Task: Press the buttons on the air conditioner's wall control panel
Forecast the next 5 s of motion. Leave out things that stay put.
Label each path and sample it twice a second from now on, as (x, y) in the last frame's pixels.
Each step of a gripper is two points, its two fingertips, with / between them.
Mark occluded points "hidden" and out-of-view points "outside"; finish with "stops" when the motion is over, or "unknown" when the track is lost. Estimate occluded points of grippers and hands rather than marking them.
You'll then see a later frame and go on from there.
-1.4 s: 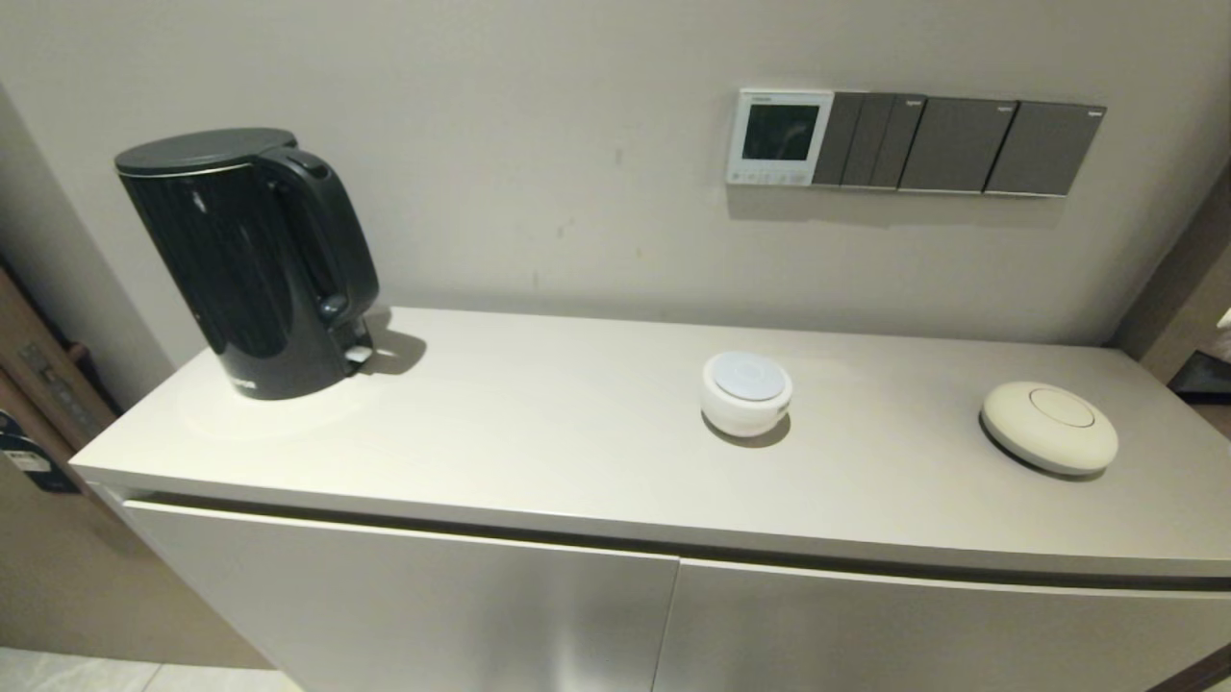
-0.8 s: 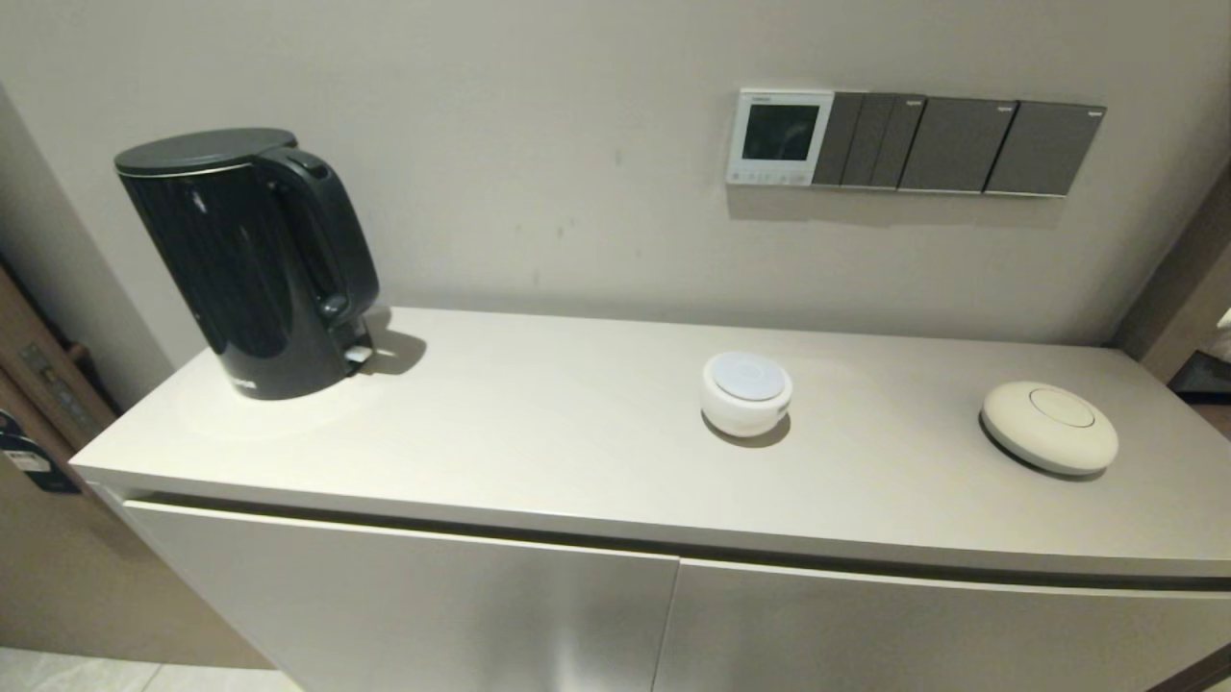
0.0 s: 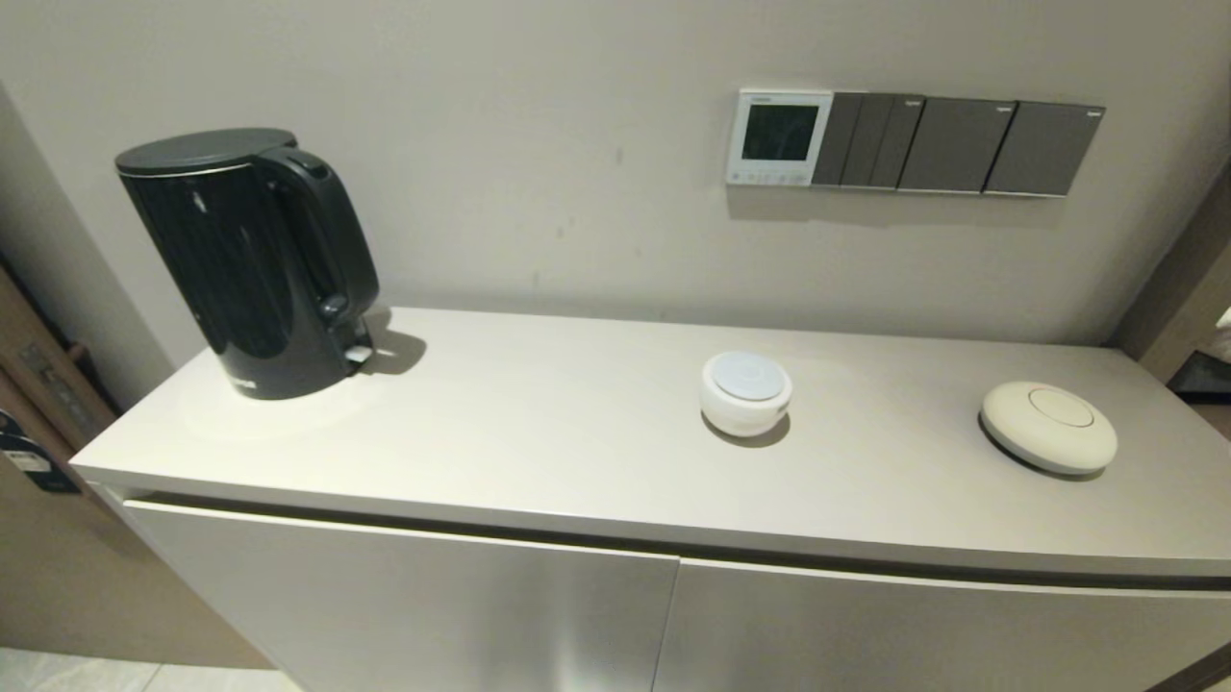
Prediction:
robot's right gripper: outside outside (1224, 140)/(1229, 141) (957, 101)/(961, 102) (842, 131)/(846, 132) (809, 170)/(812, 170) (817, 173)/(821, 173) (826, 163)/(829, 163) (820, 175)/(823, 175) (818, 183)/(821, 183) (813, 174)/(816, 175)

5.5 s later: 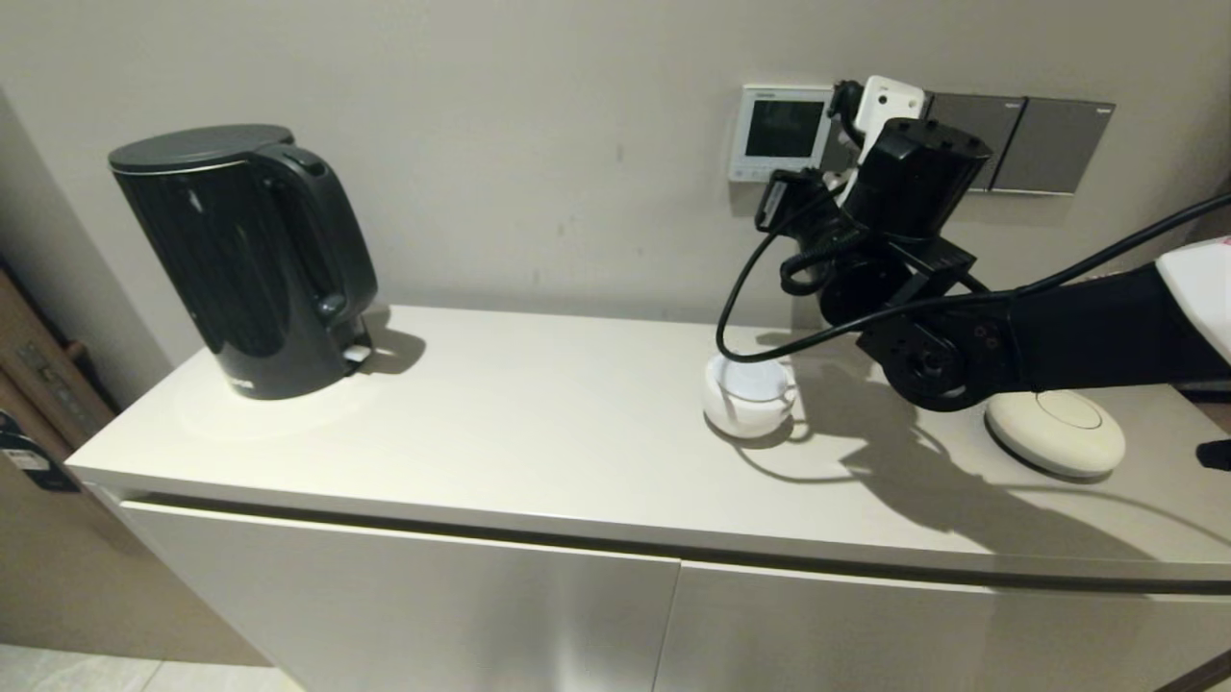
robot's right gripper: (807, 166)/(811, 166) (801, 174)/(804, 175) (792, 179)/(795, 180) (768, 172)/(772, 173) (763, 160)/(766, 161) (749, 167)/(752, 167) (756, 164)/(760, 164) (779, 156)/(783, 156) stops

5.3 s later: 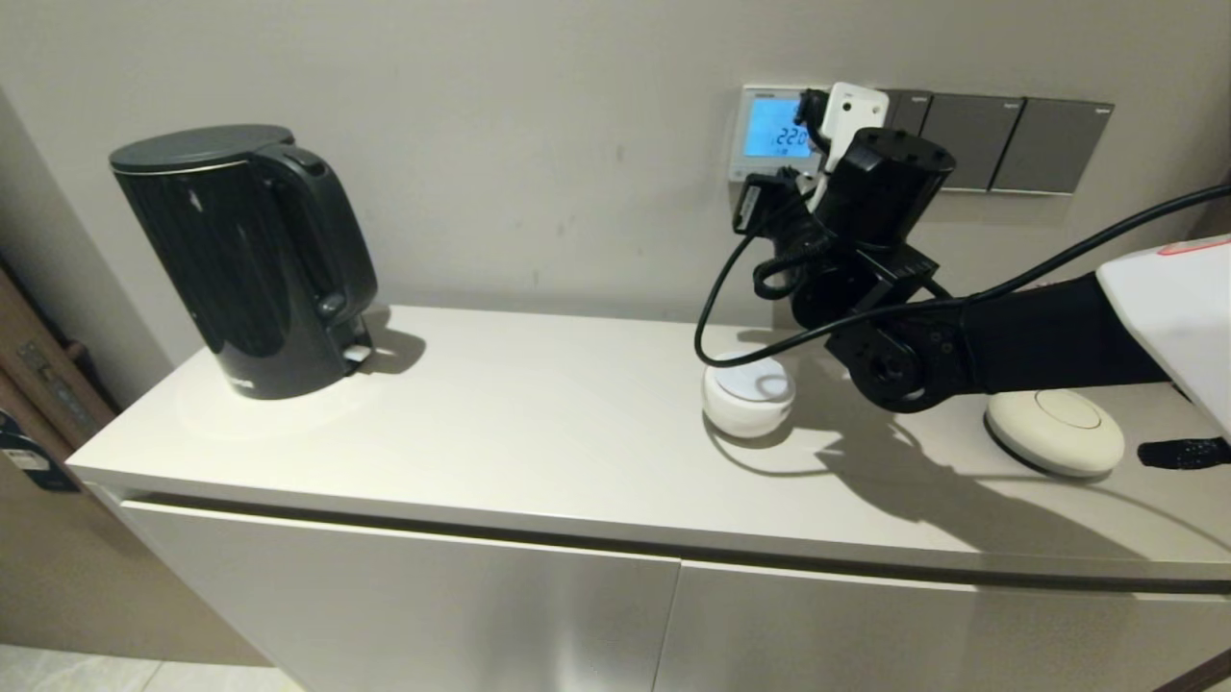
robot's right gripper: (783, 165)/(786, 166) (780, 174)/(783, 174) (781, 166)/(785, 167) (784, 163)/(787, 164) (779, 175)/(782, 175) (776, 177)/(779, 177) (791, 133)/(794, 134) (964, 133)/(969, 134) (1152, 342)/(1158, 342) outside outside

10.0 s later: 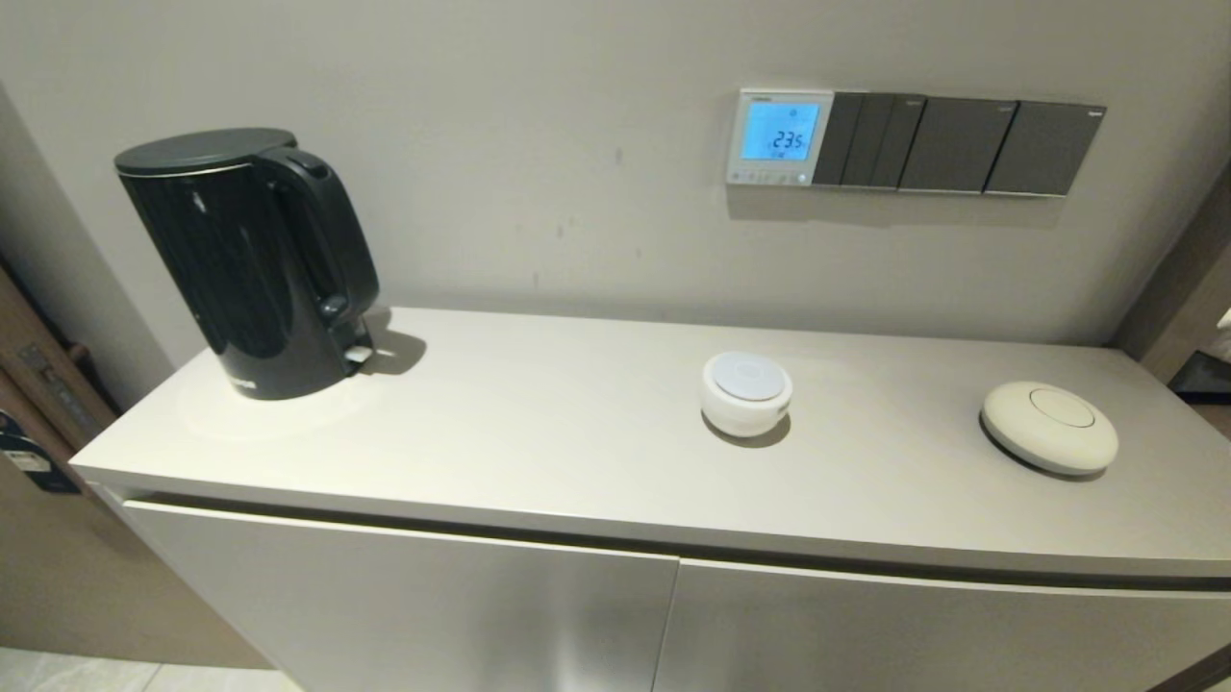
robot's right gripper: outside outside outside outside outside outside outside outside outside (1026, 177)/(1030, 177) (895, 138)/(899, 139)

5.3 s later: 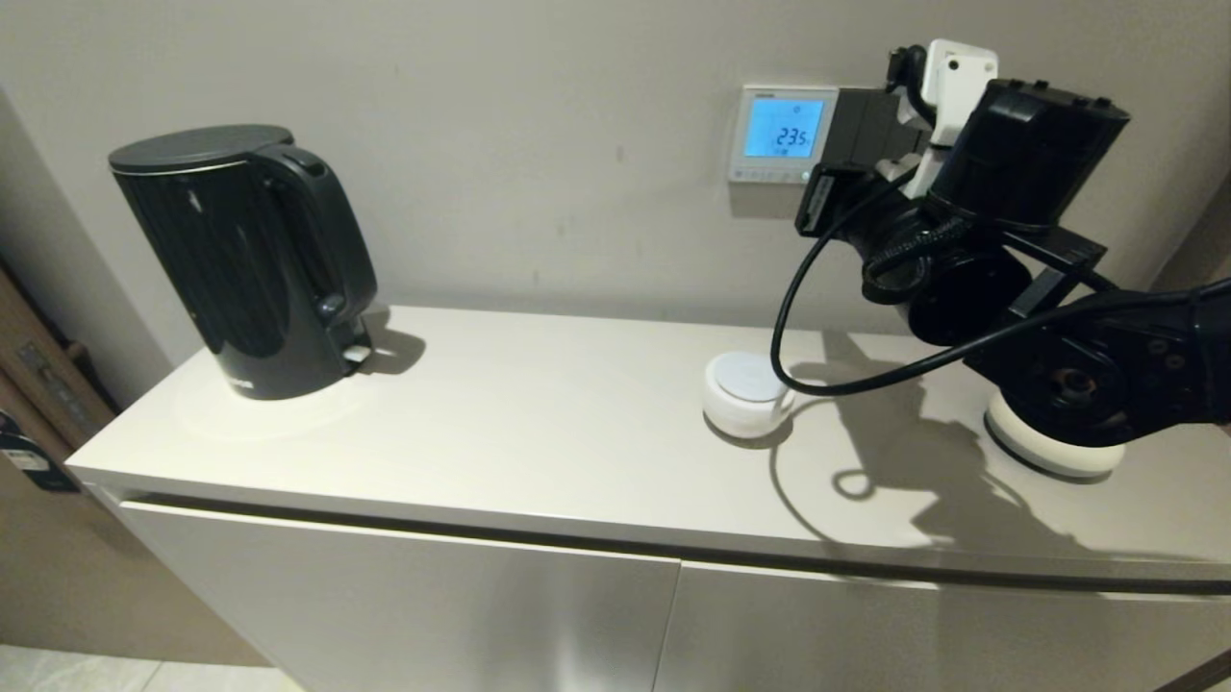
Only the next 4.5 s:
robot's right gripper: (842, 160)/(846, 160) (815, 182)/(819, 182) (815, 186)/(818, 186) (815, 185)/(819, 185) (816, 175)/(820, 175) (817, 172)/(821, 173) (811, 171)/(815, 171) (802, 176)/(805, 176) (805, 170)/(808, 171) (852, 113)/(856, 113)

